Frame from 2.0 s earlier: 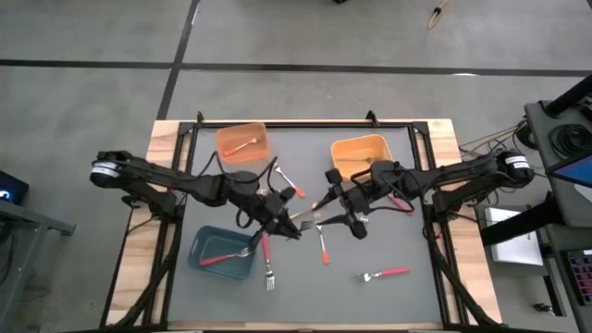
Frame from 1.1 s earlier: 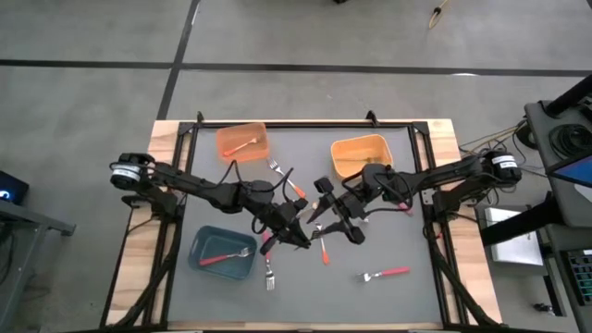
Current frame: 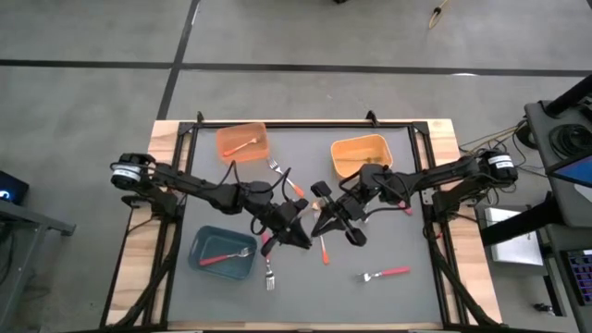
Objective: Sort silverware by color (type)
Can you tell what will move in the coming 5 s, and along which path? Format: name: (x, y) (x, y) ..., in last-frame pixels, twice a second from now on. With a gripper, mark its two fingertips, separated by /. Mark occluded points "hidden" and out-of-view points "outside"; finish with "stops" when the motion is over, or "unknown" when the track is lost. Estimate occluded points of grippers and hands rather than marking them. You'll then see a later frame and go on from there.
gold fork: hidden hidden hidden (339, 133) (329, 137) (322, 141) (321, 145) (320, 149) stops
robot's left gripper: (312, 243)/(311, 245) (304, 223)/(302, 228) (293, 168)/(292, 174) (285, 142)/(286, 147) (294, 151)/(294, 156) (305, 154)/(305, 159) (307, 149)/(308, 154) (322, 147)/(325, 157) (323, 149)/(326, 159) (319, 137)/(324, 147) (321, 138)/(325, 148)
robot's right gripper: (313, 238)/(313, 238) (311, 213)/(311, 213) (334, 145)/(334, 145) (340, 108)/(340, 108) (340, 111)/(340, 111) (333, 130)/(333, 130) (329, 135)/(329, 135) stops

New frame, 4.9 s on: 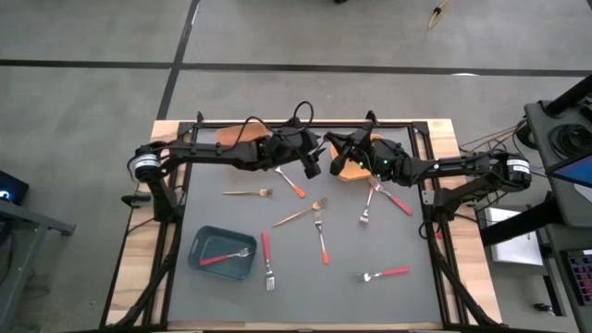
gold fork: (317, 149) (317, 149) (317, 148) (317, 148) (317, 148) (317, 146) (317, 142) (323, 129) (347, 130) (343, 139) (340, 148)
robot's left gripper: (321, 138)/(325, 147) (322, 141)/(324, 145) (323, 142)/(323, 142) (324, 145)/(324, 145) (323, 146)/(323, 146) (327, 142)/(327, 142) (325, 137)/(325, 137) (332, 127)/(332, 127) (354, 131)/(354, 131) (351, 145)/(351, 145) (353, 149)/(353, 149)
robot's right gripper: (327, 134)/(327, 134) (327, 134)/(327, 134) (327, 134)/(327, 134) (325, 136)/(327, 133) (329, 137)/(336, 129) (336, 133)/(343, 124) (349, 130)/(357, 122) (355, 144)/(360, 133) (364, 151)/(369, 140) (364, 153)/(369, 142) (364, 147)/(370, 137)

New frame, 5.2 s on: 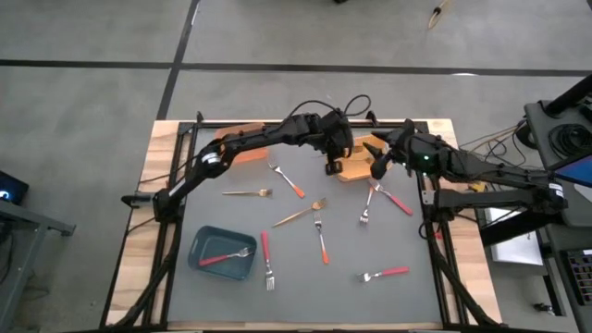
gold fork: (339, 152) (317, 152) (295, 152) (285, 158) (283, 160) (282, 161) (286, 159) (308, 153) (340, 146) (353, 149) (362, 151)
robot's left gripper: (343, 153)/(343, 153) (317, 155)/(317, 155) (296, 154)/(296, 154) (294, 159)/(294, 159) (289, 159)/(289, 159) (291, 159)/(291, 159) (290, 157)/(290, 157) (291, 151)/(291, 155) (284, 144)/(285, 148) (264, 139)/(266, 143) (260, 140)/(262, 144)
robot's right gripper: (363, 143)/(370, 134) (347, 148)/(352, 140) (337, 156)/(342, 151) (316, 157)/(320, 150) (300, 157)/(305, 151) (296, 159)/(299, 155) (297, 156)/(297, 156) (315, 148)/(315, 148) (353, 147)/(354, 147) (371, 150)/(371, 150) (368, 151)/(368, 151)

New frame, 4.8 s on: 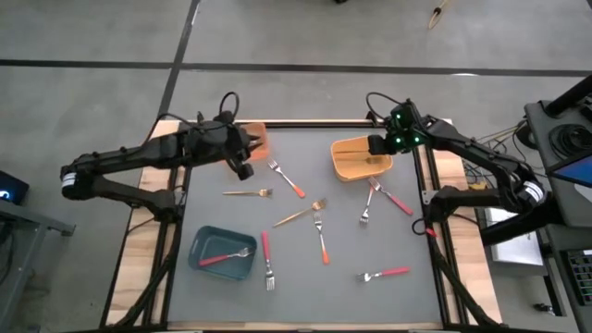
robot's left gripper: (260, 139)/(262, 143) (261, 140)/(262, 144) (261, 140)/(262, 144) (262, 139)/(263, 143) (257, 148)/(259, 152) (253, 178)/(254, 181) (249, 185)/(251, 188) (259, 201)/(260, 203) (267, 222)/(268, 226) (264, 234)/(264, 238) (264, 234)/(264, 238)
robot's right gripper: (369, 151)/(369, 151) (369, 152)/(369, 152) (369, 151)/(371, 151) (368, 149)/(373, 149) (348, 142)/(353, 140) (323, 159)/(324, 152) (320, 167)/(321, 159) (317, 162)/(318, 157) (322, 194)/(324, 190) (346, 242)/(348, 237) (377, 272)/(376, 265)

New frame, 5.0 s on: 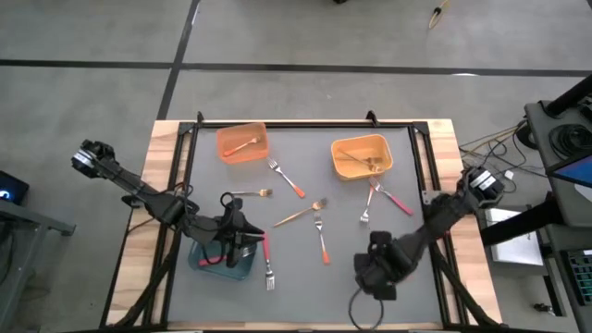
pink-handled fork: hidden hidden hidden hidden hidden hidden (305, 234) (300, 236) (294, 237) (289, 239) (286, 243)
robot's left gripper: (264, 234)/(264, 238) (264, 234)/(264, 239) (264, 234)/(264, 238) (264, 234)/(264, 238) (265, 234)/(265, 239) (270, 228)/(270, 233) (287, 237)/(288, 247) (299, 240)/(298, 253) (305, 255)/(305, 258) (302, 239)/(302, 240) (295, 223)/(295, 224)
robot's right gripper: (377, 272)/(376, 265) (380, 281)/(381, 271) (378, 281)/(378, 271) (375, 279)/(375, 278) (345, 264)/(345, 263) (318, 230)/(318, 230) (305, 232)/(305, 232) (298, 242)/(298, 242) (293, 244)/(293, 244) (293, 243)/(294, 241) (295, 244)/(301, 232)

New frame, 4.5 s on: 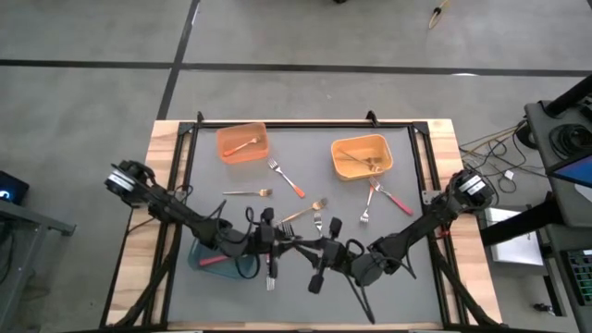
pink-handled fork: (289, 239) (286, 243) (284, 247) (282, 251) (283, 252) (283, 253) (283, 253) (284, 253) (286, 265) (288, 278) (290, 291)
robot's left gripper: (302, 239)/(302, 240) (295, 223)/(295, 224) (290, 242)/(290, 243) (293, 246)/(293, 247) (295, 248)/(295, 249) (295, 249)/(295, 250) (295, 248)/(295, 250) (295, 249)/(295, 254) (297, 273)/(293, 286) (303, 296)/(298, 308) (302, 300)/(301, 303)
robot's right gripper: (293, 243)/(294, 241) (295, 244)/(301, 232) (305, 260)/(306, 245) (292, 272)/(291, 256) (286, 270)/(285, 256) (300, 266)/(300, 249) (284, 266)/(283, 252) (287, 265)/(287, 265) (303, 292)/(303, 292) (308, 309)/(308, 309) (309, 309)/(309, 309)

